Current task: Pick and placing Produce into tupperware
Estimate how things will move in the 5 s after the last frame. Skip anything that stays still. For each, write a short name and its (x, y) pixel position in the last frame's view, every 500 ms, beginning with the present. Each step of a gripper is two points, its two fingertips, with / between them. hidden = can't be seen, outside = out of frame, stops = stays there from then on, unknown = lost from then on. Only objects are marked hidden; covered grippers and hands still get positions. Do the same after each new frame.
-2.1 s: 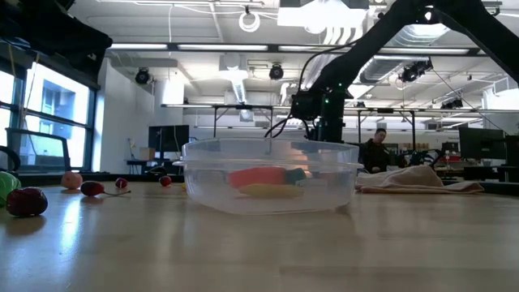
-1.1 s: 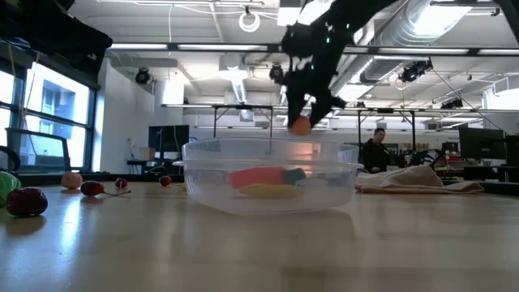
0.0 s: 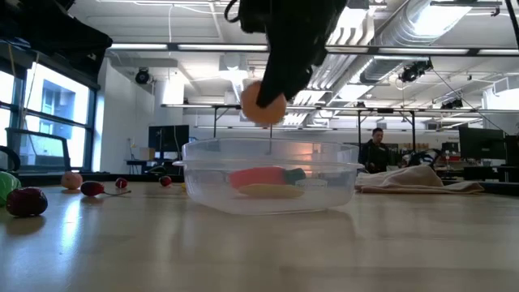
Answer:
peach-colored round onion: (264, 103) (259, 152) (258, 160) (254, 160) (244, 166) (232, 174) stops
robot's right gripper: (261, 105)/(265, 115) (258, 158)/(262, 160) (258, 168)/(260, 169) (252, 166)/(255, 167) (250, 165)/(254, 167) (244, 145)/(251, 149) (239, 55)/(258, 65) (252, 65)/(271, 70) (265, 73)/(279, 78) (296, 74)/(301, 79) (332, 74)/(334, 80)

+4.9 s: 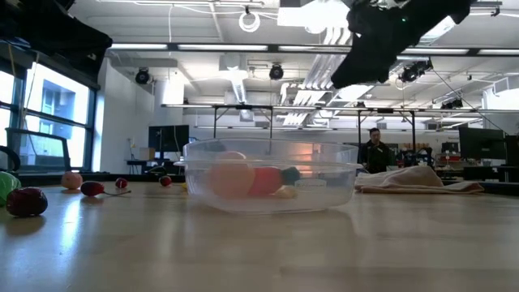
robot's left gripper: (115, 33)/(113, 31) (115, 33)/(113, 31) (115, 33)/(113, 31) (115, 33)/(113, 31) (115, 33)/(113, 31) (115, 33)/(113, 31) (117, 25)/(115, 24) (132, 13)/(131, 11) (155, 7)/(155, 6) (196, 96)/(197, 96) (202, 137)/(203, 136)
robot's right gripper: (330, 81)/(333, 87) (342, 51)/(339, 58) (348, 51)/(344, 57) (355, 65)/(353, 68) (360, 58)/(359, 60) (355, 67)/(354, 69) stops

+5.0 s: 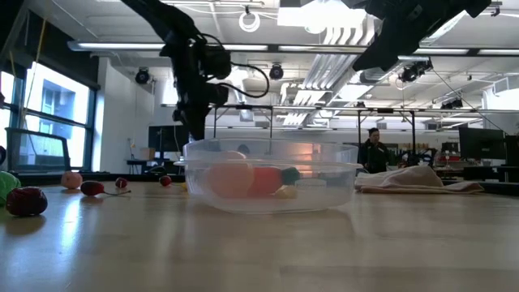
robot's left gripper: (202, 137)/(203, 136) (213, 129)/(214, 128) (210, 134)/(215, 133) (202, 157)/(207, 157) (204, 165)/(209, 165) (208, 172)/(213, 172) (210, 175)/(215, 176) (211, 176)/(216, 176) (212, 176)/(216, 176) (211, 176)/(215, 176) (212, 164)/(216, 163)

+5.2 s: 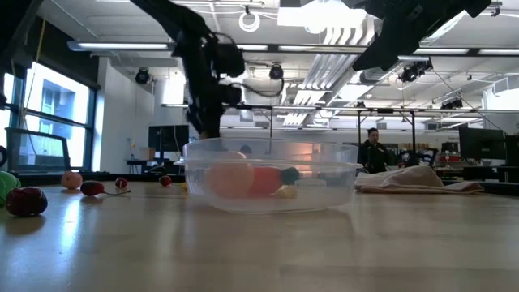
peach-colored round onion: (232, 174) (232, 174) (232, 174) (229, 174) (222, 174) (213, 174) stops
toy carrot with green top: (261, 181) (261, 181) (261, 181) (261, 181) (258, 181) (252, 182) stops
pale yellow corn cob: (273, 191) (273, 191) (273, 191) (273, 191) (276, 191) (287, 191) (307, 191) stops
brown potato: (211, 142) (214, 94) (233, 97) (258, 129) (271, 157) (269, 171) (269, 180) stops
robot's left gripper: (214, 141)/(218, 140) (220, 99)/(220, 91) (243, 98)/(239, 90) (285, 124)/(279, 120) (281, 158)/(274, 158) (277, 165)/(270, 167) (276, 165)/(267, 168) (270, 135)/(264, 132) (247, 95)/(245, 91) (242, 111)/(242, 108) (237, 140)/(232, 140)

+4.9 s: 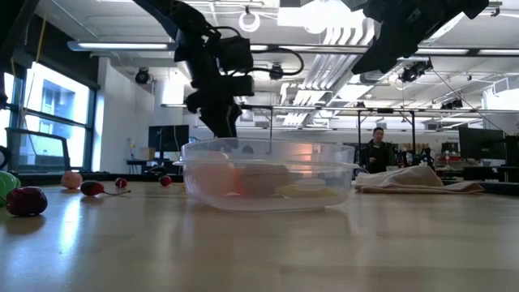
long tapered yellow vegetable: (200, 187) (200, 187) (200, 187) (200, 187) (195, 187) (178, 187) stops
robot's left gripper: (237, 140)/(233, 139) (244, 141)/(235, 143) (241, 156)/(230, 159) (240, 160)/(226, 163) (240, 172)/(218, 176) (236, 174)/(215, 178) (235, 173)/(216, 178) (239, 172)/(220, 177) (245, 162)/(228, 167) (235, 160)/(231, 165) (227, 162)/(231, 166)

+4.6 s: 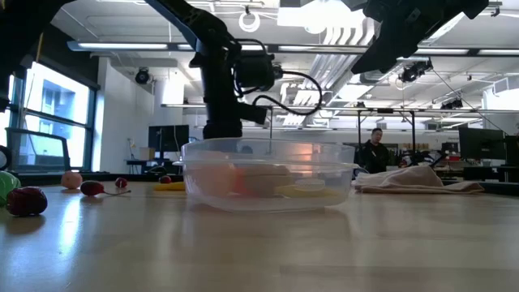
small red fruit: hidden hidden hidden hidden hidden hidden hidden hidden (231, 151) (237, 143) (245, 134)
robot's left gripper: (232, 160)/(231, 165) (228, 163)/(232, 166) (224, 167)/(229, 168) (224, 174)/(229, 175) (228, 175)/(233, 176) (229, 177)/(234, 177) (228, 177)/(232, 178) (228, 177)/(232, 178) (231, 152)/(234, 152) (245, 111)/(244, 109) (258, 91)/(253, 89)

